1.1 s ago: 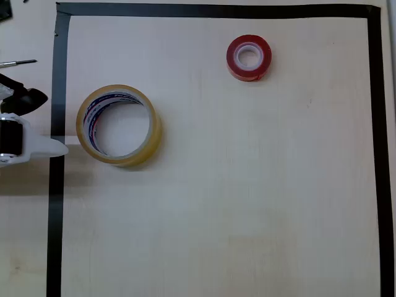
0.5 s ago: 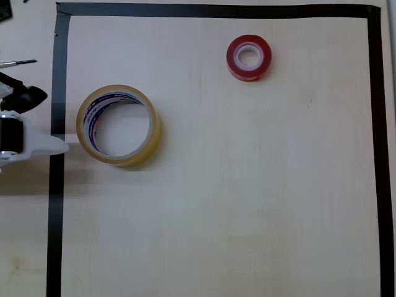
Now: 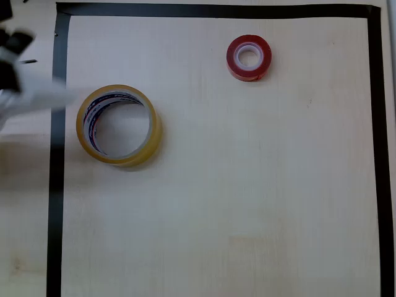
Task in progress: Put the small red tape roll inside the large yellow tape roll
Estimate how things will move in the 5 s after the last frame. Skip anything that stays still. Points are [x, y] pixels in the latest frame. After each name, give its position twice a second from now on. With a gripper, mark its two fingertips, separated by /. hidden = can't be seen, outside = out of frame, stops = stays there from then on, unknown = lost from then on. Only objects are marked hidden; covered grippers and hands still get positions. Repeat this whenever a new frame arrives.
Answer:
small red tape roll: [249, 58] [249, 58] [246, 59] [243, 59] [231, 65] [215, 75] [200, 66] [171, 59] [128, 115] [124, 125] [124, 126]
gripper: [75, 96]/[75, 96] [161, 36]/[164, 33] [211, 58]/[234, 41] [224, 77]/[248, 62] [207, 86]/[226, 75] [192, 91]/[199, 88] [194, 84]/[201, 80] [147, 87]/[156, 82] [103, 129]/[112, 126] [95, 130]/[114, 124] [96, 140]/[100, 139]

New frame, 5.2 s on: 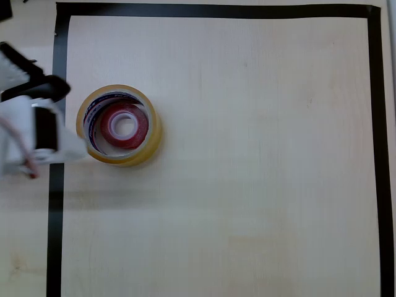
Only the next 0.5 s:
gripper: [81, 154]/[81, 154] [77, 167]/[77, 167]

